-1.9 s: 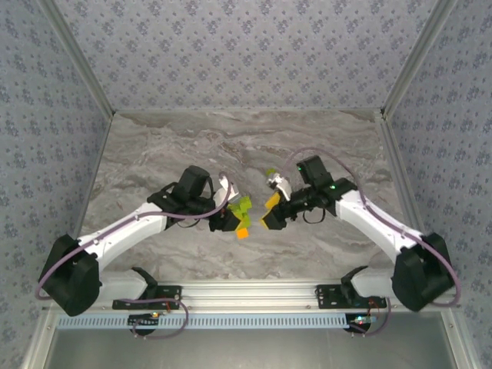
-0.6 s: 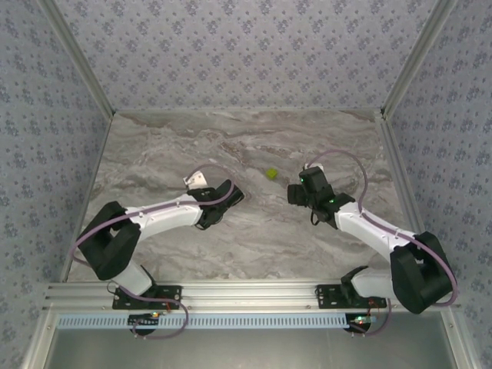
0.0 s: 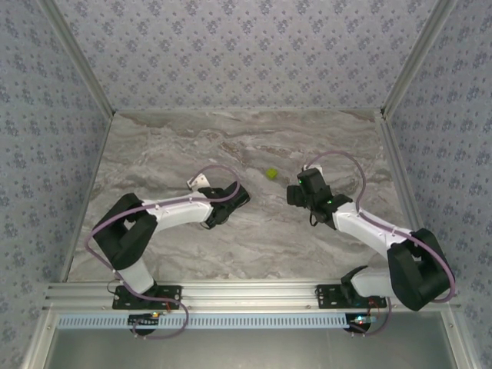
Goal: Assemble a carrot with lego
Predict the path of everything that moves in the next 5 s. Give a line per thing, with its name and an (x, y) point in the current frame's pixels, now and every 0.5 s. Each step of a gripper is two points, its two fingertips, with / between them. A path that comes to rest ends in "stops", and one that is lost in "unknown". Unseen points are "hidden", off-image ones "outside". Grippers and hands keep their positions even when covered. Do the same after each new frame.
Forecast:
robot's left gripper: (196, 201)/(204, 196) (200, 204)/(213, 197) (208, 207)/(225, 199) (216, 206)/(234, 199) (228, 201)/(246, 196) (231, 181)/(250, 178) (171, 181)/(190, 174) (155, 196)/(172, 187) stops
robot's right gripper: (293, 191)/(315, 191) (292, 194)/(314, 194) (291, 197)/(313, 196) (289, 198)/(311, 197) (288, 197)/(310, 195) (274, 187)/(293, 180) (264, 180)/(280, 172) (262, 177)/(275, 170) stops

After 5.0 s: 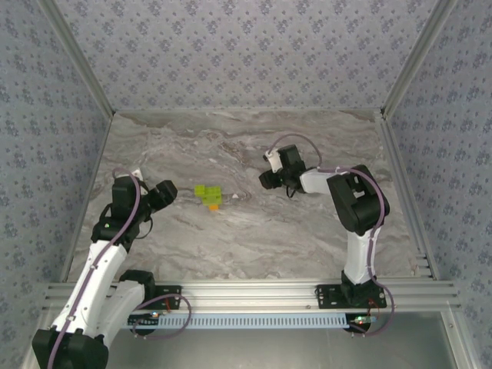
small green lego brick: hidden hidden (263, 183) (260, 196) (258, 204) (258, 202) (258, 202) (258, 204) (259, 203) (262, 207) (263, 215)
robot's right gripper: (262, 179)/(273, 173) (263, 181)/(273, 176) (261, 186)/(268, 182) (256, 204)/(263, 201) (256, 210)/(265, 205) (257, 208)/(264, 204) (257, 209)/(264, 205) (253, 214)/(266, 205) (254, 206)/(263, 200) (256, 206)/(262, 202) (260, 214)/(265, 211)

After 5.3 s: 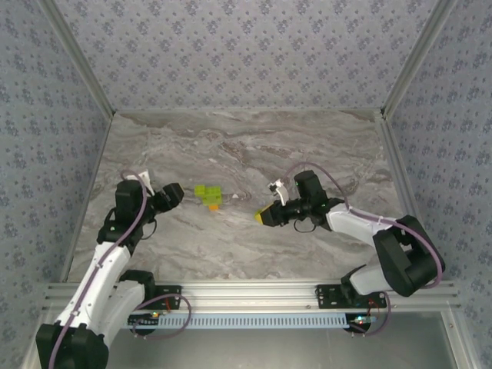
green and orange lego assembly: (210, 196) (210, 196) (210, 196) (210, 196) (210, 196) (218, 195) (219, 196) (220, 197) (226, 205) (236, 216) (246, 228)
small green lego brick: (260, 216) (259, 212) (259, 210) (260, 211) (260, 210) (261, 210) (261, 210) (261, 210) (261, 207) (263, 201) (264, 195)
robot's left gripper: (164, 194)/(179, 187) (182, 201)/(197, 203) (190, 196)/(208, 201) (196, 194)/(215, 201) (201, 192)/(218, 200) (208, 195)/(220, 201) (211, 194)/(225, 202) (214, 195)/(224, 201) (217, 196)/(223, 200) (236, 212)/(240, 216) (246, 226)/(247, 230)
robot's right gripper: (256, 217)/(260, 214) (257, 212)/(260, 209) (256, 213)/(258, 210) (257, 214)/(259, 211) (257, 213)/(259, 210) (258, 213)/(260, 210) (258, 213)/(260, 210) (258, 213)/(260, 210) (258, 214)/(260, 211) (261, 194)/(263, 190) (263, 196)/(263, 193)

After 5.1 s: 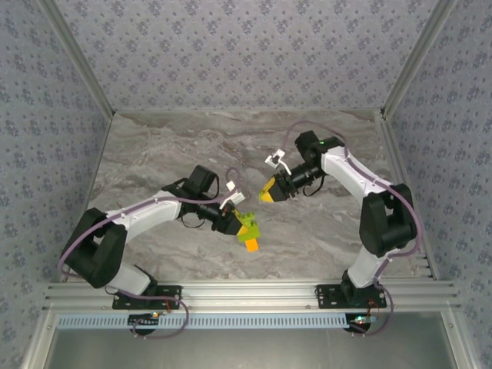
green and orange lego assembly: (248, 230) (248, 231) (248, 232) (248, 233) (247, 234) (246, 236) stops
small green lego brick: (264, 194) (255, 201) (252, 207) (251, 213) (251, 215) (251, 217) stops
robot's left gripper: (246, 227)/(247, 231) (245, 227)/(246, 232) (246, 227)/(247, 231) (245, 229)/(246, 232) (245, 230)/(246, 234) (244, 231)/(245, 235) (243, 232)/(244, 235) (241, 235)/(242, 238) stops
robot's right gripper: (262, 198)/(262, 195) (255, 206)/(255, 203) (252, 211)/(252, 209) (252, 215)/(252, 212) (251, 218)/(251, 215) (251, 220)/(251, 217) (250, 221)/(250, 217) (248, 224)/(248, 221) (250, 221)/(249, 219) (249, 224)/(249, 221) (249, 226)/(248, 222)

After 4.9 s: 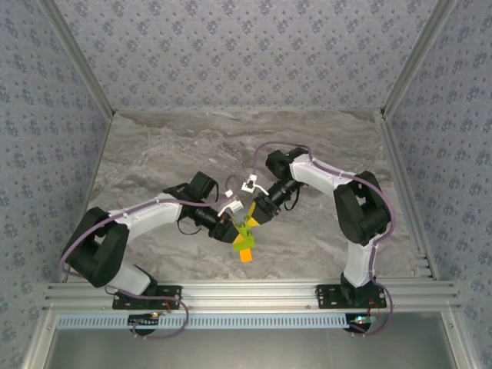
green and orange lego assembly: (243, 240) (243, 227) (241, 219) (236, 201) (231, 205) stops
small green lego brick: (248, 221) (248, 206) (247, 200) (242, 187) (240, 194) (238, 193) (236, 193) stops
robot's left gripper: (241, 235)/(242, 238) (241, 221)/(243, 225) (237, 215)/(241, 220) (230, 201)/(235, 207) (227, 205)/(233, 210) (225, 204)/(232, 210) stops
robot's right gripper: (249, 225)/(248, 222) (257, 217)/(261, 204) (277, 191)/(296, 178) (284, 191)/(308, 184) (261, 183)/(288, 177) (258, 185)/(285, 181) (251, 188)/(275, 183) (242, 187)/(264, 185) (236, 184)/(254, 186) (232, 189)/(249, 191) (232, 192)/(249, 194)

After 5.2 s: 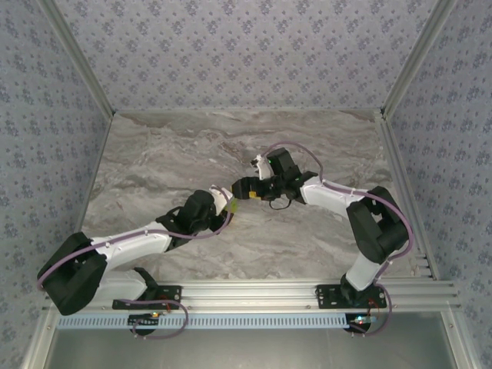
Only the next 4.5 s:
green and orange lego assembly: (228, 207) (227, 208) (227, 208) (226, 208) (226, 208) (225, 208) (223, 212) stops
small green lego brick: (234, 197) (232, 198) (232, 198) (232, 198) (232, 198) (231, 198) (228, 202) (227, 203) hidden hidden
robot's left gripper: (223, 206)/(230, 212) (222, 204)/(232, 212) (223, 205)/(234, 213) (222, 203)/(236, 214) (218, 199)/(238, 214) (214, 200)/(234, 216) (187, 187)/(212, 199) (169, 191)/(195, 196) stops
robot's right gripper: (231, 193)/(249, 195) (230, 196)/(248, 197) (227, 193)/(245, 193) (227, 192)/(246, 191) (228, 190)/(246, 190) (229, 187)/(247, 186) (230, 196)/(251, 191) (224, 207)/(245, 201) (220, 206)/(241, 200) (220, 208)/(241, 202)

